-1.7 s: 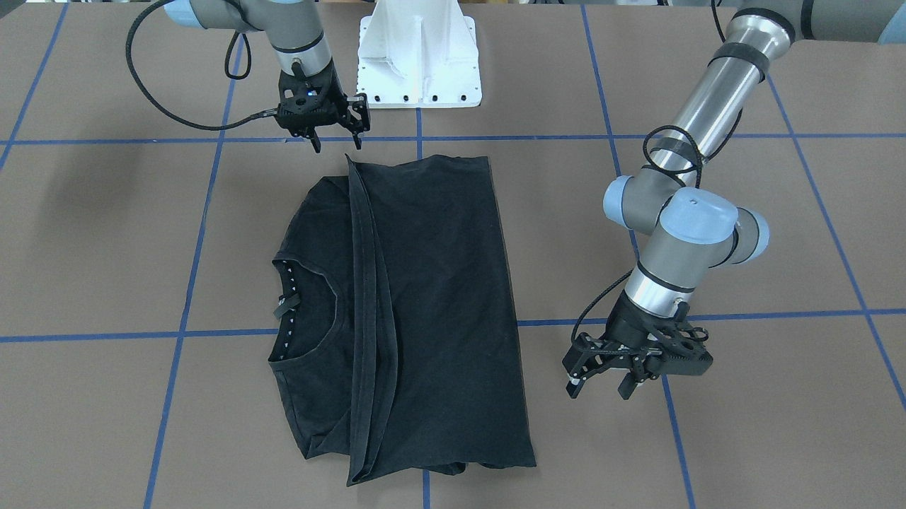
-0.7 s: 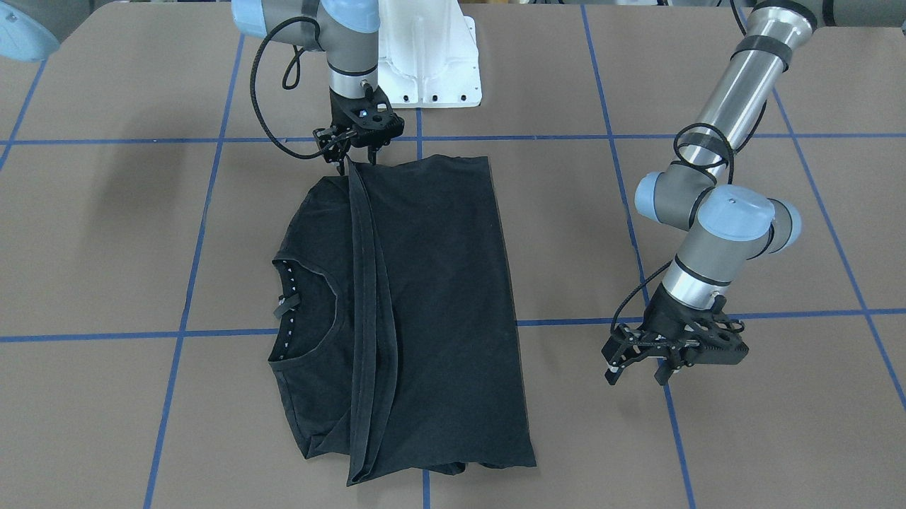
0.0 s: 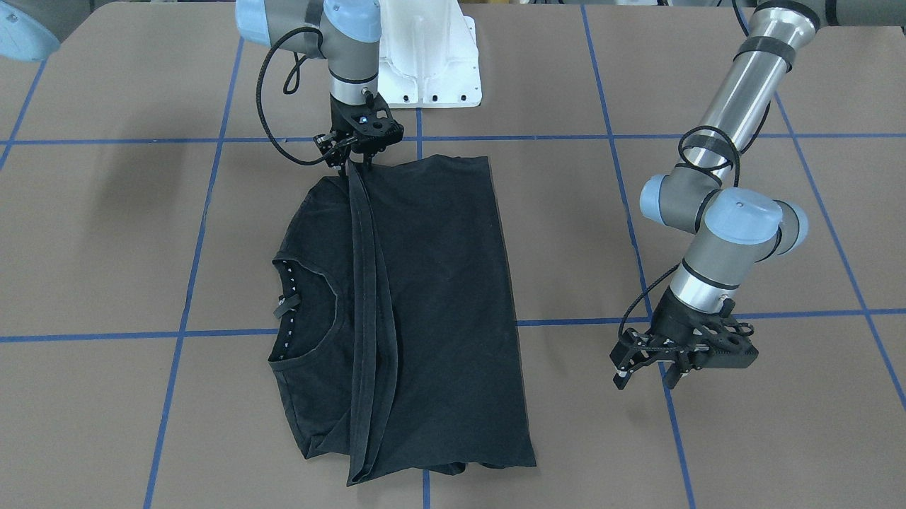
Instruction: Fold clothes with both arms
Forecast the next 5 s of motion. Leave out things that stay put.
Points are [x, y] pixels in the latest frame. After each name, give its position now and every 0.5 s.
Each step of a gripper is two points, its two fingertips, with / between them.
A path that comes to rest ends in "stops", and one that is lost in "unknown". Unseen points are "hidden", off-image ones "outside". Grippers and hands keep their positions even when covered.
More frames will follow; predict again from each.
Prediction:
black T-shirt: [406, 320] [406, 319] [405, 316] [397, 305] [393, 298] stops
robot's right gripper: [367, 170]/[342, 178] [355, 175]/[355, 175] [331, 167]/[330, 168] [320, 155]/[320, 155] [323, 157]/[311, 158] [330, 167]/[300, 159] [344, 180]/[320, 169] [340, 180]/[317, 168] [331, 178]/[308, 164] stops

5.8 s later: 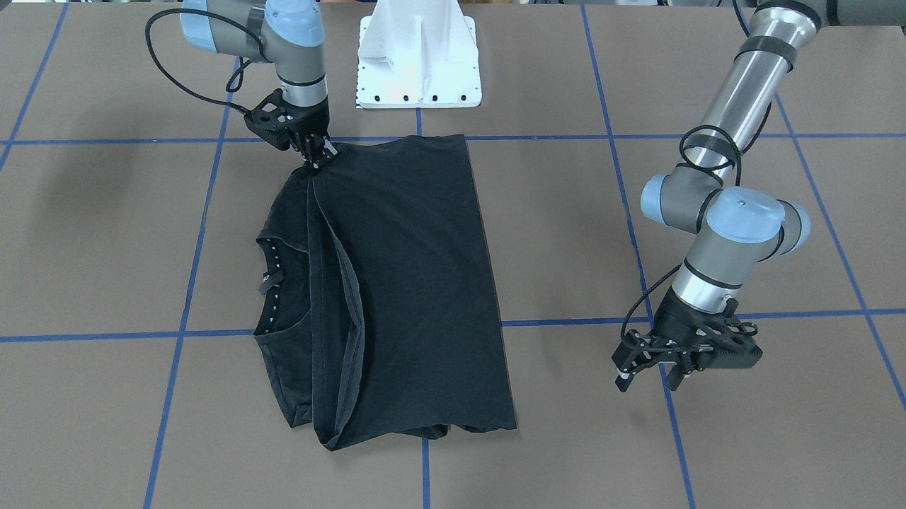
robot's left gripper: [667, 388]/[621, 389] [666, 388]/[620, 389] [647, 356]/[607, 357] [579, 242]/[551, 241] [508, 165]/[489, 170] [482, 138]/[465, 143] [471, 130]/[455, 136] [463, 134]/[459, 135] [458, 122]/[458, 122] [453, 110]/[453, 110] [467, 172]/[467, 172]
robot's right gripper: [317, 175]/[313, 172] [320, 168]/[319, 167] [322, 160]/[320, 159] [317, 151]/[316, 150] [319, 148]/[318, 147] [321, 146]/[320, 145] [321, 145]/[320, 144] [321, 144]/[320, 143] [321, 142]/[319, 141] [310, 131]/[308, 130] [286, 190]/[285, 189]

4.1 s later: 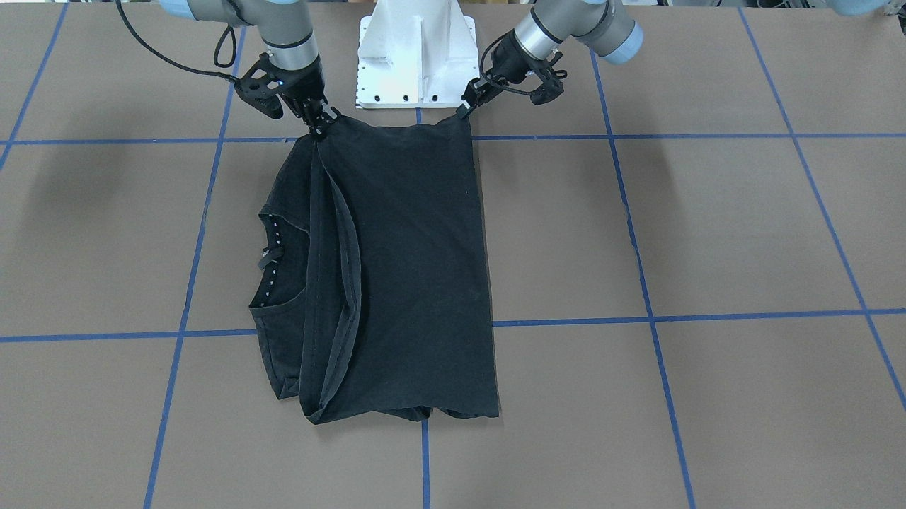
black T-shirt: [385, 274] [382, 283] [379, 293] [380, 317] [382, 334] [385, 341] [389, 348] stops
robot's left gripper: [457, 117]/[457, 117] [456, 120]/[455, 120] [473, 195]/[473, 195] [496, 289]/[496, 289] [522, 387]/[521, 387] [564, 424]/[534, 442] [582, 403]/[539, 414] [715, 357]/[662, 344] [892, 308]/[828, 286] outside outside
robot's right gripper: [320, 138]/[319, 137] [303, 137]/[302, 136] [283, 218]/[281, 217] [280, 324]/[278, 322] [284, 402]/[282, 399] [299, 467]/[266, 429] [261, 488]/[219, 437] [71, 440]/[24, 412] outside outside outside

